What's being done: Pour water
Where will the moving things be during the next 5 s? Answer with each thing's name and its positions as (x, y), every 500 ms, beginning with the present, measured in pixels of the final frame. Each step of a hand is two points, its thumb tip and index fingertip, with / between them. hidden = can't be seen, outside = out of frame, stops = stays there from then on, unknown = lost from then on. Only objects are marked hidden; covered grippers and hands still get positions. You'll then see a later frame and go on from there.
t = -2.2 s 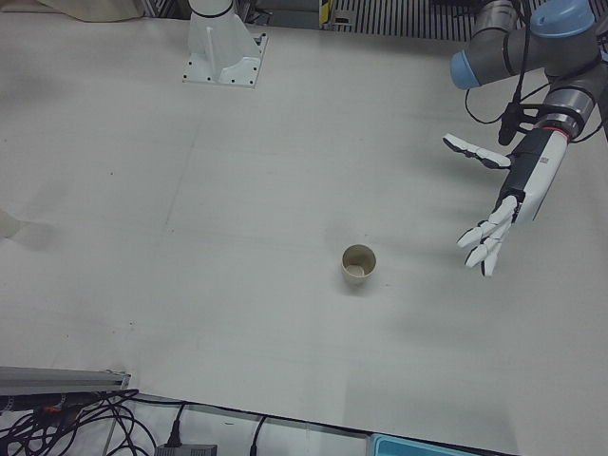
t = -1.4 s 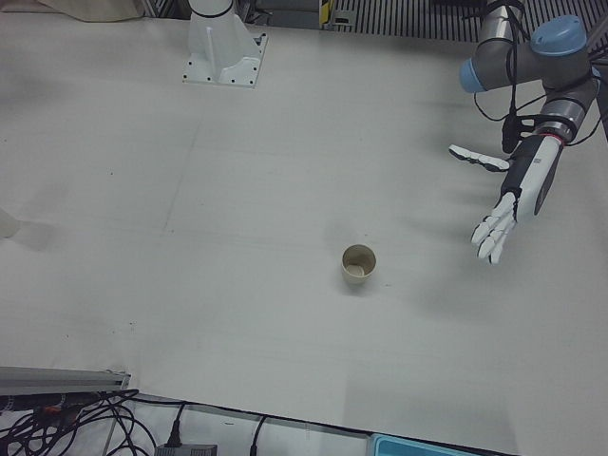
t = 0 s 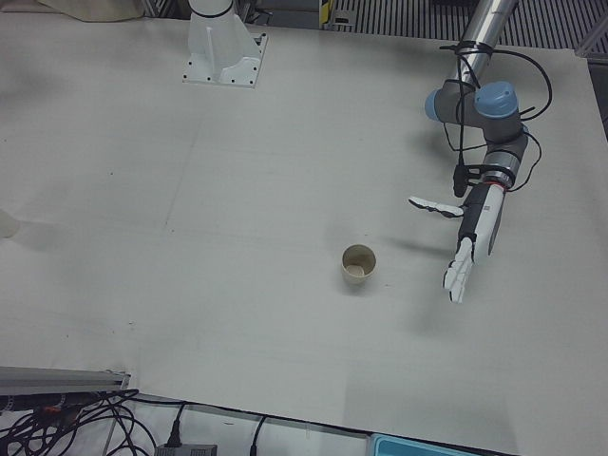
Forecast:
beige cup: (358, 264) (358, 264) (358, 264) (358, 264) (357, 264) (357, 264) (357, 263) (357, 262) (356, 260) (354, 258) (348, 252)
right robot hand: (409, 199)/(447, 287) (393, 211)/(421, 296) (376, 223)/(395, 305) (362, 226)/(376, 306) (349, 227)/(359, 305) (341, 231)/(347, 301) (341, 238)/(345, 291) (340, 245)/(343, 281) (339, 247)/(340, 275) (337, 245)/(338, 273) (331, 239)/(331, 267)

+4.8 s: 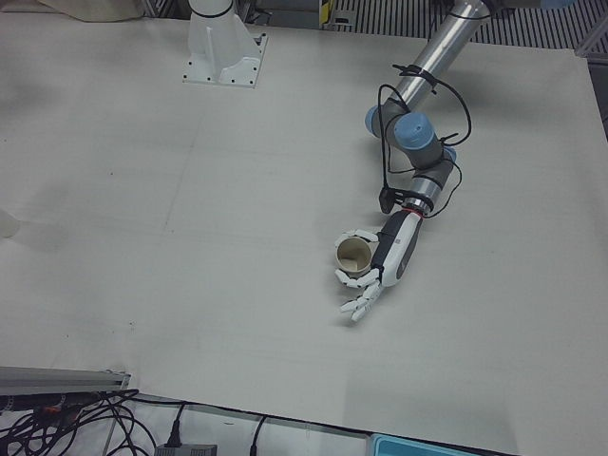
beige cup: (353, 256) (343, 247) (333, 238) (333, 237) (332, 236) (331, 233) (331, 231) stops
right robot hand: (336, 244)/(336, 272) (325, 235)/(325, 263) (314, 225)/(314, 254) (313, 224)/(313, 253) (313, 223)/(313, 252) (312, 220)/(312, 249) (312, 217)/(312, 246) stops

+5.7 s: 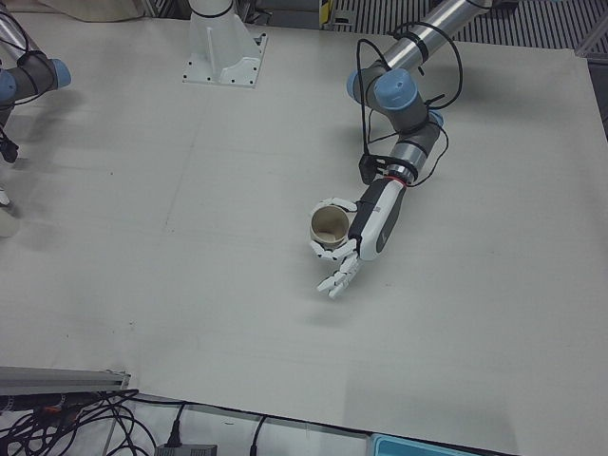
beige cup: (330, 226) (329, 225) (327, 225) (327, 224) (327, 224) (328, 224) (299, 216) (255, 203) (215, 186) (178, 166) (149, 148)
translucent white cup: (3, 222) (3, 222) (3, 222) (3, 220) (2, 215) (1, 211) hidden hidden hidden hidden (1, 120)
right robot hand: (312, 213)/(311, 242) (311, 212)/(310, 241) (310, 211)/(310, 241) (310, 210)/(310, 240) (310, 210)/(310, 240) (310, 211)/(310, 240) (284, 200)/(280, 231) (247, 184)/(235, 216) (210, 166)/(195, 199) (174, 147)/(156, 180) (147, 129)/(127, 163)
left robot hand: (8, 203)/(0, 247) (11, 205)/(0, 242) (14, 206)/(0, 237) (15, 206)/(0, 232) (15, 205)/(0, 229) (14, 203)/(0, 225) outside outside outside outside (24, 113)/(0, 131)

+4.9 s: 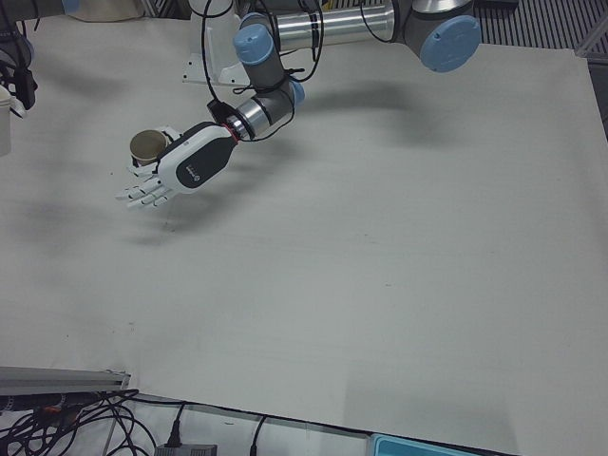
beige cup: (150, 151) (145, 139) (141, 132) (140, 131) (138, 129) (144, 140) (158, 155) (199, 177) (253, 203) (329, 233) (403, 263)
translucent white cup: (0, 125) (2, 103) (5, 85) (6, 75) (8, 65) hidden hidden hidden hidden hidden hidden
right robot hand: (148, 132)/(128, 165) (144, 122)/(123, 155) (141, 115)/(119, 148) (140, 114)/(118, 146) (139, 113)/(117, 144) (143, 122)/(122, 155) (155, 136)/(135, 170) (195, 158)/(178, 191) (246, 185)/(233, 215) (316, 219)/(312, 247) (384, 252)/(388, 277)
left robot hand: (23, 115)/(0, 136) (29, 107)/(0, 118) (34, 100)/(0, 102) (36, 93)/(0, 92) (39, 86)/(0, 82) outside outside outside outside outside outside

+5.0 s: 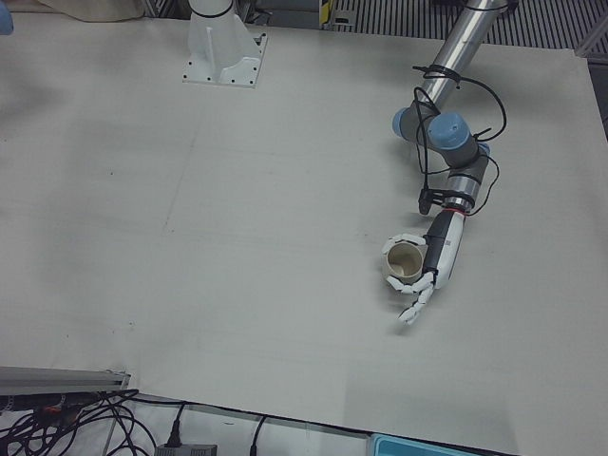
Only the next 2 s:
beige cup: (403, 263) (413, 261) (424, 259) stops
right robot hand: (384, 252)/(388, 277) (394, 250)/(399, 276) (405, 248)/(411, 274) (405, 237)/(426, 289) (405, 224)/(442, 307)

